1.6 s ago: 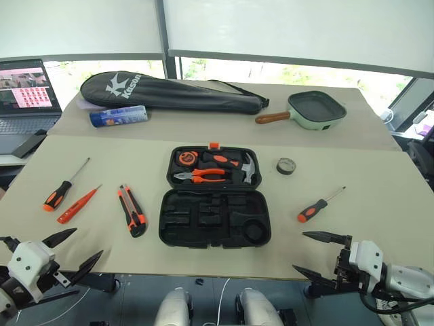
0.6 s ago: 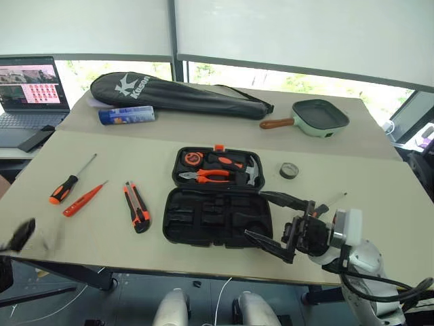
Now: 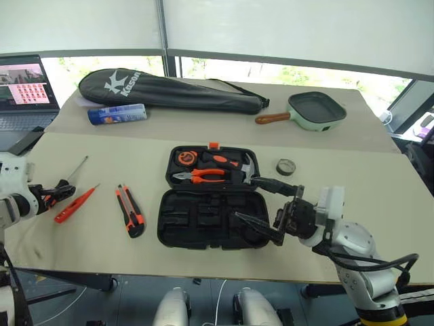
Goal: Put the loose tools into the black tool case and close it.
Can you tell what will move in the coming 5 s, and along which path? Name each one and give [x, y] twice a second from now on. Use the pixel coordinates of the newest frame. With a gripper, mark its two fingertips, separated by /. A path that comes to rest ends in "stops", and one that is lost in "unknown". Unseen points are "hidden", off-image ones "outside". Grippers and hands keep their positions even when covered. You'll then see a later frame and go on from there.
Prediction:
black and orange screwdriver: [60, 188] [104, 187] [149, 185] [193, 189] [207, 196] stops
orange voltage tester pen: [75, 205] [77, 204] [79, 203] [79, 203] [81, 202] [83, 200] [84, 200] [86, 200] [81, 203] stops
orange and black utility knife: [130, 211] [132, 210] [134, 210] [134, 210] [135, 209] [138, 207] [138, 207] [139, 207] [135, 209] stops
left gripper: [70, 187]/[75, 189] [113, 185]/[117, 190] [157, 184]/[159, 191] [196, 185]/[196, 195] [212, 193]/[210, 200] [213, 189]/[212, 199] [216, 189]/[216, 195] [218, 194]/[218, 199] [153, 178]/[170, 206] [132, 206]/[145, 237] [170, 184]/[178, 222]
right gripper: [250, 179]/[234, 213] [260, 183]/[245, 216] [270, 187]/[255, 220] [283, 193]/[269, 226] [291, 195]/[276, 226] [287, 196]/[273, 226] [283, 198]/[269, 228] [280, 196]/[265, 226] [298, 200]/[282, 230] [364, 247]/[339, 266] [304, 203]/[313, 211]

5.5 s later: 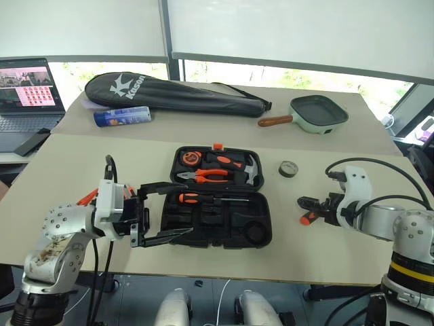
black and orange screwdriver: [320, 210] [328, 219] [325, 224] [282, 212] [239, 200] [234, 206] [233, 211] stops
left gripper: [188, 187]/[193, 229] [190, 187]/[195, 230] [188, 189]/[195, 232] [175, 199]/[182, 238] [161, 209]/[169, 245] [162, 206]/[170, 242] [163, 203]/[171, 238] [161, 204]/[171, 237] [138, 215]/[150, 246] [58, 238]/[83, 255] [33, 231]/[63, 237]
right gripper: [297, 200]/[309, 211] [313, 210]/[317, 218] [318, 215]/[317, 223] [276, 205]/[276, 214] [234, 196]/[236, 204] [227, 200]/[229, 208] [222, 203]/[224, 211] [219, 205]/[220, 209] [224, 203]/[225, 211] [261, 190]/[256, 217] [265, 187]/[257, 224]

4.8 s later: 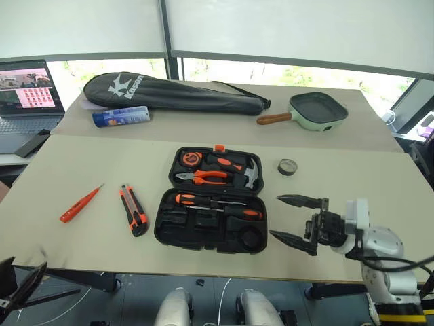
orange voltage tester pen: [80, 204] [73, 209] [91, 202] [143, 193] [190, 212] [189, 212] [190, 211] [190, 211] [190, 212] [191, 212] [186, 214]
left gripper: [15, 257]/[47, 262] [61, 192]/[86, 200] [87, 195]/[98, 201] [143, 188]/[145, 197] [188, 209]/[186, 217] [187, 209]/[185, 217] [190, 205]/[188, 220] [200, 200]/[197, 206] [203, 206]/[201, 210] [205, 208]/[204, 212] [131, 196]/[148, 214]
right gripper: [276, 197]/[269, 231] [248, 173]/[240, 214] [247, 174]/[240, 215] [262, 187]/[257, 228] [269, 199]/[262, 235] [265, 197]/[257, 233] [260, 197]/[252, 232] [257, 196]/[250, 232] [258, 195]/[250, 230] [258, 193]/[249, 228] [278, 195]/[267, 229]

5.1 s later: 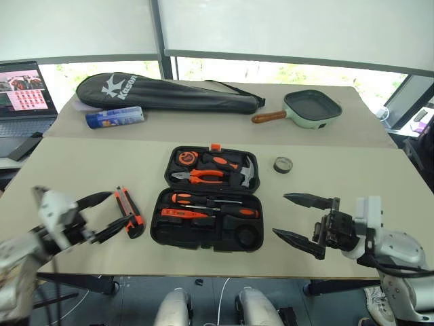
black tool case: [209, 200] [215, 200] [211, 201] [213, 201] [218, 201] stops
black and orange screwdriver: [229, 211] [234, 211] [232, 211] [233, 212] [238, 213] stops
orange and black utility knife: [130, 213] [136, 209] [132, 211] [133, 210] [156, 196] [189, 225] [201, 233] stops
roll of black tape: [283, 165] [288, 167] [285, 166] [287, 166] [294, 167] stops
left gripper: [113, 193]/[134, 215] [77, 228]/[103, 229] [124, 211]/[141, 204] [128, 213]/[143, 211] [152, 194]/[159, 204] [178, 220]/[178, 232] [189, 228]/[185, 240] [201, 218]/[197, 239] [217, 211]/[212, 230] [211, 224]/[208, 232] [200, 219]/[200, 232]
right gripper: [283, 195]/[272, 229] [279, 193]/[271, 230] [269, 182]/[263, 223] [261, 172]/[255, 214] [269, 184]/[262, 224] [281, 211]/[275, 250] [283, 218]/[277, 258] [282, 214]/[273, 253] [279, 210]/[270, 247] [278, 208]/[268, 242] [291, 205]/[278, 237]

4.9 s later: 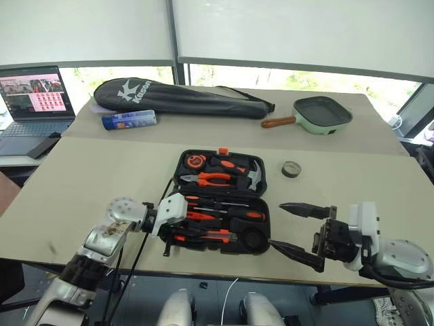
black tool case: [216, 202] [214, 202] [210, 202] [211, 202] [210, 202] [212, 201] [213, 201] [213, 201] [212, 201] [222, 201] [237, 203]
black and orange screwdriver: [206, 202] [204, 202] [200, 202] [201, 202] [200, 202] [202, 201] [203, 201] [202, 201] [201, 201] [211, 201] [224, 204]
black and orange screwdriver: [237, 214] [234, 213] [230, 213] [232, 214] [232, 214] [233, 212] [234, 212] [233, 212] [233, 212] [243, 212] [256, 213]
orange voltage tester pen: [193, 215] [190, 216] [185, 217] [187, 217] [186, 217] [188, 215] [189, 215] [189, 215] [188, 215] [197, 215] [212, 219]
orange and black utility knife: [203, 236] [199, 235] [196, 236] [197, 237] [196, 238] [198, 236] [199, 235] [199, 235] [198, 236] [208, 235] [224, 239]
roll of black tape: [292, 169] [289, 167] [284, 165] [286, 164] [283, 160] [254, 223] [253, 235] [252, 236] [251, 237] [261, 237] [278, 238]
left gripper: [208, 232]/[205, 240] [172, 180]/[180, 207] [165, 172]/[174, 196] [177, 179]/[185, 207] [177, 189]/[182, 223] [174, 215]/[173, 254] [174, 219]/[172, 258] [154, 195]/[159, 220] [165, 187]/[165, 195] [179, 186]/[178, 191] [184, 187]/[189, 193]
right gripper: [278, 205]/[268, 240] [328, 199]/[307, 222] [312, 171]/[295, 190] [286, 164]/[282, 177] [279, 160]/[278, 167] [254, 226]/[250, 236] [253, 239]/[250, 250] [259, 219]/[259, 232] [260, 199]/[261, 204] [268, 195]/[268, 199] [285, 194]/[285, 200]

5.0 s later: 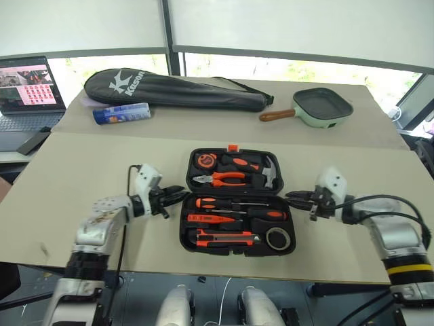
black tool case: [237, 203] [235, 203] [236, 203] [236, 203] [229, 192] [223, 207] [221, 221] [221, 223] [218, 218] [220, 204] [218, 196]
black and orange screwdriver: [224, 204] [222, 203] [222, 203] [222, 203] [215, 200] [209, 206] hidden hidden hidden hidden hidden
black and orange screwdriver: [256, 213] [254, 213] [255, 213] [255, 214] [247, 211] [241, 215] hidden hidden hidden hidden hidden
orange voltage tester pen: [212, 219] [210, 219] [211, 218] [211, 219] [202, 214] [196, 220] hidden hidden hidden hidden hidden
orange and black utility knife: [224, 239] [222, 238] [223, 238] [223, 238] [214, 234] [207, 239] hidden hidden hidden hidden hidden
roll of black tape: [278, 238] [276, 238] [277, 238] [277, 238] [267, 236] [262, 239] hidden hidden hidden hidden hidden
left gripper: [184, 187]/[189, 193] [178, 173]/[182, 175] [194, 173]/[194, 177] [192, 174]/[192, 178] [183, 167]/[183, 171] [168, 184]/[171, 188] [161, 197]/[163, 207] [164, 200]/[165, 207] [163, 202]/[163, 208] [170, 175]/[170, 179] [206, 164]/[207, 166]
right gripper: [285, 194]/[285, 200] [299, 162]/[282, 170] [273, 176]/[271, 180] [276, 176]/[274, 181] [274, 173]/[273, 177] [276, 188]/[273, 193] [277, 215]/[272, 223] [262, 236]/[259, 242] [248, 242]/[247, 245] [262, 220]/[261, 222] [265, 208]/[264, 210]

